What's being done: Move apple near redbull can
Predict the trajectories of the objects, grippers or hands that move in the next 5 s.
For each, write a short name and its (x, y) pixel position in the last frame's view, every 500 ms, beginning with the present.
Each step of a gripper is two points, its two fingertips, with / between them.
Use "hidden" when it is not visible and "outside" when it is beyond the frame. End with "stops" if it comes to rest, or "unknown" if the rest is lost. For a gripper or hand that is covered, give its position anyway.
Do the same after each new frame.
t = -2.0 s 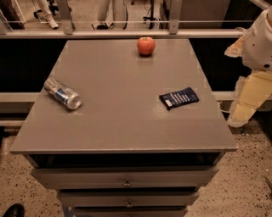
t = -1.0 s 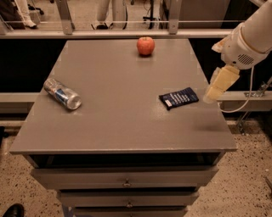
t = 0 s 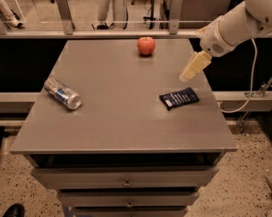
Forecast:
robot gripper: (182, 79)/(196, 33) (173, 73)/(191, 32) (165, 67)/(186, 31) (156, 62)/(179, 31) (149, 58)/(170, 32) (141, 55)/(161, 34) (137, 53)/(156, 34) (138, 51)/(150, 37) (139, 48)/(144, 39) stops

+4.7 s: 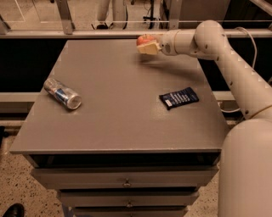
red apple: (146, 44) (144, 44) (139, 47) (131, 54) (120, 65) (108, 76) (100, 84) (95, 91) (95, 93) stops
robot gripper: (138, 49)/(144, 38) (136, 50)/(143, 37) (132, 54)/(139, 40) (124, 62)/(131, 46) (113, 74)/(119, 56) (101, 85)/(108, 66) (94, 95)/(100, 74) (89, 101)/(95, 80) (89, 104)/(94, 81) (91, 110)/(95, 81) (102, 104)/(110, 66)

